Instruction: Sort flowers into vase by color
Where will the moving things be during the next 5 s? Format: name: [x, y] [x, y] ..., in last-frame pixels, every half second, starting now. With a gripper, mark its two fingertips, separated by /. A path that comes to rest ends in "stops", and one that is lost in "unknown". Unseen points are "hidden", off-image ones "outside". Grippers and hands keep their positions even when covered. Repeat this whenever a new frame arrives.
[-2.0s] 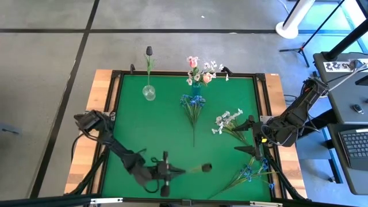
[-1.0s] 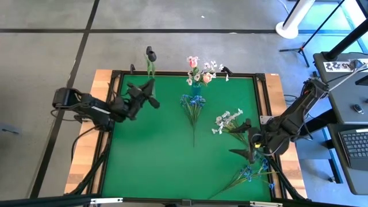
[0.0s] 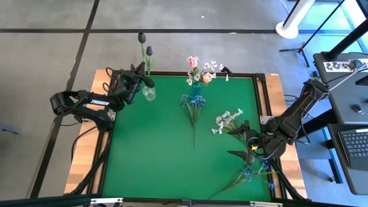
black tulip: [143, 56] [146, 57] [149, 57] [151, 60] [151, 66] [146, 76] [139, 87] [132, 97] [131, 94] [130, 92] [130, 91]
robot's left gripper: [144, 63]/[144, 63] [145, 63]/[145, 63] [147, 64]/[147, 64] [154, 70]/[154, 70] [147, 72]/[147, 72] [148, 79]/[148, 79] [141, 80]/[148, 82] [141, 89]/[150, 93] [135, 82]/[144, 84] [129, 76]/[138, 77] [127, 68]/[137, 69]

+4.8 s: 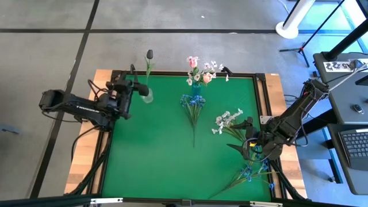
blue flower bunch: [193, 113] [193, 113] [193, 113] [193, 113] [193, 113] [193, 113] [193, 113] [193, 114] [195, 115] [193, 116] [182, 115]
robot's left gripper: [127, 71]/[136, 72] [129, 64]/[139, 66] [144, 82]/[153, 88] [183, 137]/[187, 145] [189, 132]/[194, 137] [193, 125]/[200, 130] [192, 125]/[199, 129] [192, 122]/[196, 124] [193, 125]/[195, 127] [183, 128]/[183, 128] [173, 129]/[173, 129]

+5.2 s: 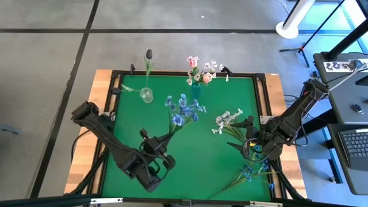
black tulip: [129, 90] [129, 90] [129, 90] [129, 90] [128, 89] [127, 88] [126, 86] [125, 85] [127, 83] [129, 82] [130, 83]
blue flower bunch: [180, 118] [185, 139] [177, 112] [163, 89] [148, 73] [143, 68] [143, 68] [143, 69] [144, 68] [146, 66] [149, 72]
robot's left gripper: [172, 133]/[172, 133] [177, 151]/[177, 151] [172, 124]/[172, 124] [164, 96]/[164, 96] [149, 84]/[149, 84] [146, 75]/[146, 75] [147, 75]/[147, 75] [146, 81]/[146, 81] [147, 81]/[147, 81] [149, 79]/[149, 79] [152, 85]/[153, 86]

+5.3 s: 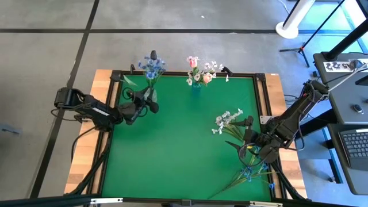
robot's left gripper: [150, 87]/[154, 89] [147, 92]/[154, 96] [168, 121]/[172, 129] [207, 167]/[208, 177] [217, 189]/[217, 199] [212, 187]/[211, 197] [192, 166]/[194, 176] [185, 164]/[185, 173] [186, 163]/[187, 172] stops
robot's right gripper: [225, 141]/[229, 124] [225, 141]/[229, 124] [226, 141]/[230, 124] [228, 138]/[232, 121] [228, 140]/[231, 123] [228, 141]/[231, 124] [240, 152]/[236, 133] [242, 177]/[239, 159] [246, 181]/[244, 165] [240, 181]/[239, 165] [241, 175]/[240, 165]

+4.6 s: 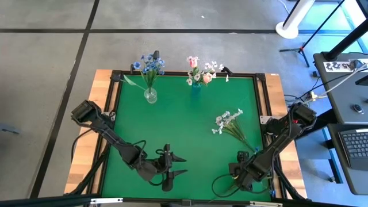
loose blue flower bunch: [245, 177] [245, 171] [236, 163] [229, 156] [226, 154] [223, 152] [220, 145] [216, 140] [212, 140] [202, 140] [187, 137]
robot's left gripper: [186, 161]/[187, 170] [186, 161]/[187, 170] [189, 166]/[189, 176] [195, 154]/[196, 162] [192, 144]/[193, 152] [192, 143]/[193, 149] [193, 145]/[193, 145] [190, 143]/[190, 143] [186, 142]/[186, 142] [183, 144]/[183, 144] [173, 139]/[173, 139]
robot's right gripper: [240, 181]/[239, 165] [241, 173]/[240, 166] [238, 159]/[238, 159] [224, 151]/[223, 150] [220, 148]/[220, 148] [219, 149]/[219, 149] [220, 149]/[220, 148] [226, 151]/[226, 146] [242, 162]/[243, 156] [242, 170]/[244, 164] [215, 179]/[215, 173]

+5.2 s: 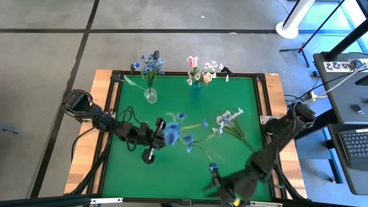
loose blue flower bunch: [183, 136] [186, 144] [195, 138] [200, 134] [199, 134] [198, 136] [196, 135] [195, 137] stops
robot's left gripper: [173, 141]/[173, 141] [171, 148]/[171, 148] [174, 146]/[174, 146] [178, 143]/[178, 143] [177, 145]/[177, 146] [166, 148]/[167, 156] [158, 148]/[160, 158] [174, 138]/[177, 147] [175, 134]/[178, 142] stops
robot's right gripper: [204, 195]/[202, 190] [180, 159]/[180, 153] [181, 147]/[178, 141] [179, 144]/[177, 133] [177, 136]/[177, 135] stops

